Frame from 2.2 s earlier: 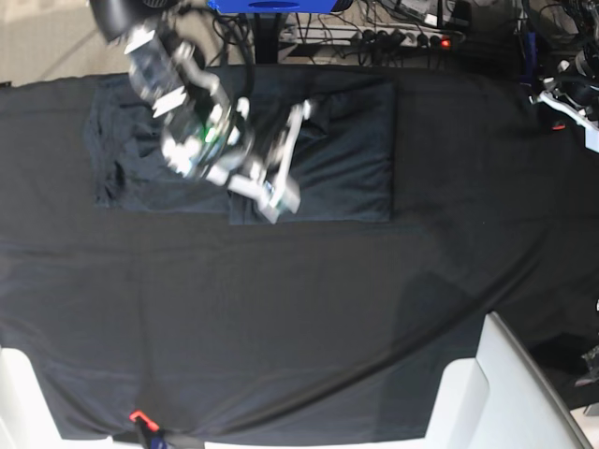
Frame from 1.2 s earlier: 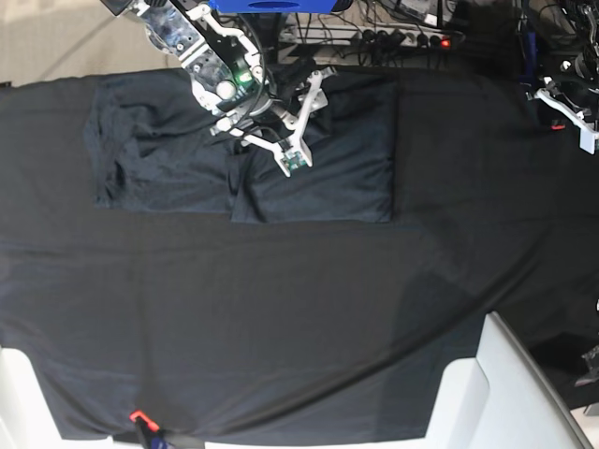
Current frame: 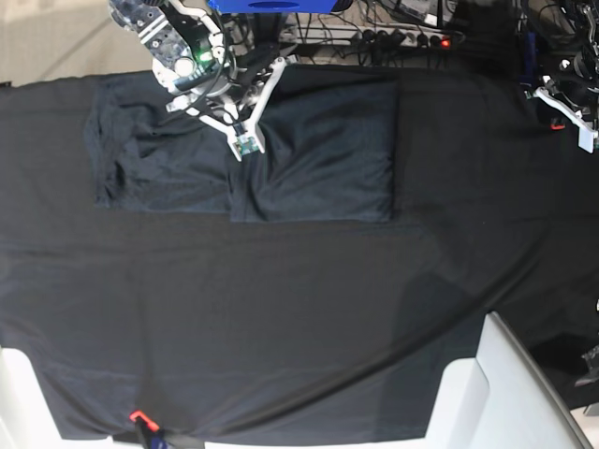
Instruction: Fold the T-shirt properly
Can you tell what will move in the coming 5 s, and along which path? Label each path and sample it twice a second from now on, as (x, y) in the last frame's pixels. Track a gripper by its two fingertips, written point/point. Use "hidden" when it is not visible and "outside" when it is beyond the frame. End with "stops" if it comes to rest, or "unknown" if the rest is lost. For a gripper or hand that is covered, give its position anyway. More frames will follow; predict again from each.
dark navy T-shirt: (245, 146) (245, 145) (245, 145) (245, 144) (245, 144) (245, 143) (245, 143) (245, 143) (246, 143) (253, 143) (268, 143)
robot's right gripper: (258, 107)/(256, 107) (256, 94)/(255, 95) (252, 87)/(220, 90) (279, 124)/(244, 127) (257, 116)/(256, 116) (259, 108)/(259, 108) (175, 224)/(123, 217) (115, 173)/(82, 161) (134, 154)/(102, 149) (179, 142)/(155, 142) (174, 156)/(172, 156)

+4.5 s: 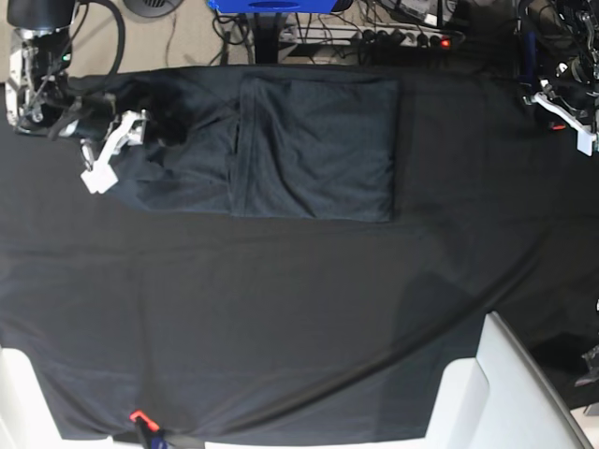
dark navy T-shirt: (253, 143) (268, 143) (292, 144) (309, 144) (315, 144) (319, 144) stops
robot's right gripper: (179, 142)/(155, 142) (174, 156)/(172, 156) (255, 149)/(252, 150) (301, 161)/(297, 161) (319, 150)/(316, 151) (331, 145)/(307, 149) (374, 124)/(346, 138) (420, 124)/(393, 147) (265, 188)/(264, 188) (266, 175)/(265, 175) (292, 177)/(292, 177)

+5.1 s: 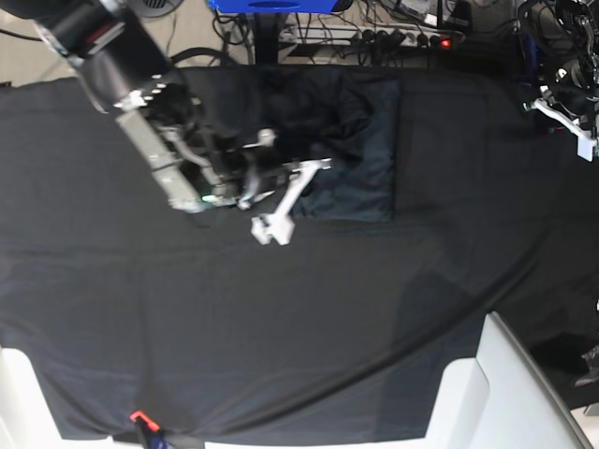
robot's right gripper: (308, 170)/(307, 170) (350, 210)/(349, 210) (342, 233)/(341, 233) (317, 165)/(317, 165) (369, 144)/(369, 145) (416, 153)/(415, 153) (412, 178)/(379, 197) (381, 203)/(349, 221) (383, 193)/(353, 212) (370, 200)/(365, 203) (374, 202)/(373, 203)

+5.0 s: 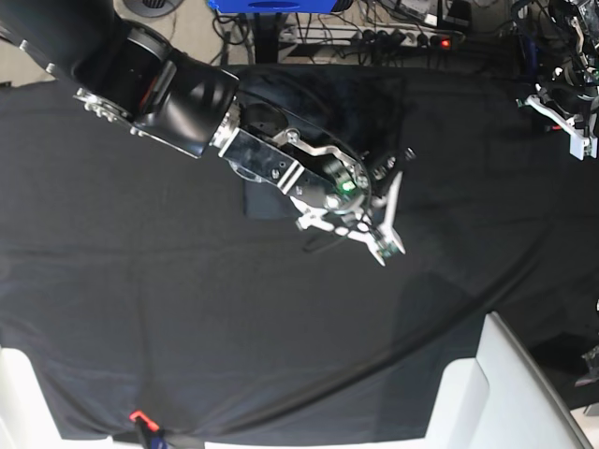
robot's left gripper: (540, 130)/(539, 130) (540, 130)/(540, 130) (540, 130)/(540, 130) (535, 131)/(535, 131) (539, 142)/(539, 142) (507, 147)/(507, 147) (495, 162)/(495, 162) (482, 173)/(466, 171) (459, 172)/(424, 172) (406, 167)/(370, 165) (378, 174)/(353, 174)
robot's right gripper: (374, 202)/(373, 203) (393, 233)/(392, 233) (411, 213)/(380, 228) (395, 134)/(371, 148) (344, 147)/(341, 148) (358, 108)/(356, 110) (376, 105)/(374, 107) (358, 151)/(355, 152) (338, 137)/(335, 138) (337, 131)/(335, 132) (313, 138)/(311, 139)

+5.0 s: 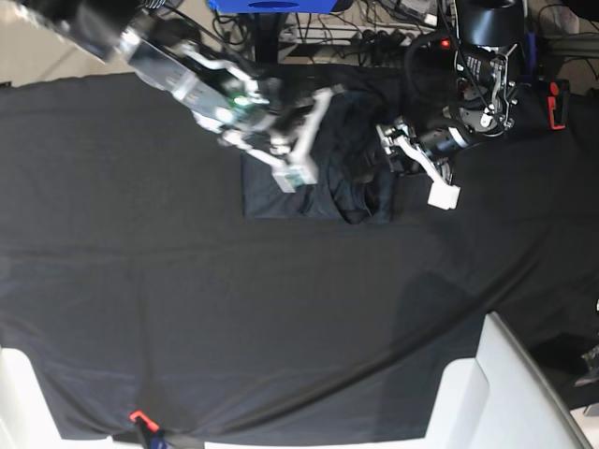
dark navy T-shirt: (321, 144) (317, 143) (319, 144) (330, 151) (325, 166) (315, 188) (286, 182) (255, 163) (252, 157) (253, 158) (259, 161)
robot's left gripper: (378, 174)/(353, 174) (365, 159)/(362, 159) (370, 164)/(367, 164) (371, 181)/(368, 178) (355, 204)/(353, 199) (339, 229)/(338, 223) (271, 229)/(272, 223) (224, 206)/(225, 200) (227, 204)/(228, 198) (234, 206)/(235, 200) (248, 212)/(249, 206)
robot's right gripper: (313, 138)/(311, 139) (161, 182)/(159, 181) (152, 180)/(150, 179) (152, 181)/(150, 180) (152, 180)/(150, 180) (142, 177)/(140, 176) (124, 183)/(122, 182) (90, 182)/(88, 181) (90, 178)/(89, 176) (91, 177)/(89, 176) (91, 183)/(89, 182)

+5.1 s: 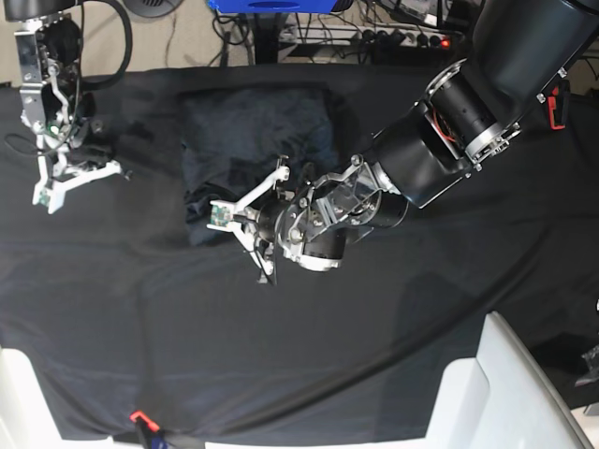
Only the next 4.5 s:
dark navy T-shirt: (260, 161) (262, 163) (266, 166) (271, 171) (273, 173) stops
robot's left gripper: (248, 212)/(249, 206) (248, 225)/(251, 202) (270, 280)/(270, 239) (251, 282)/(250, 240) (273, 284)/(272, 243) (278, 279)/(271, 239) (272, 296)/(262, 254) (364, 255)/(357, 239) (435, 142)/(435, 142) (388, 11)/(388, 11)
robot's right gripper: (91, 183)/(89, 181) (91, 182)/(89, 181) (91, 179)/(90, 178) (96, 178)/(94, 177) (97, 172)/(96, 171) (97, 172)/(96, 171) (97, 173)/(96, 172) (77, 187)/(75, 186) (66, 137)/(64, 136) (108, 18)/(106, 18)

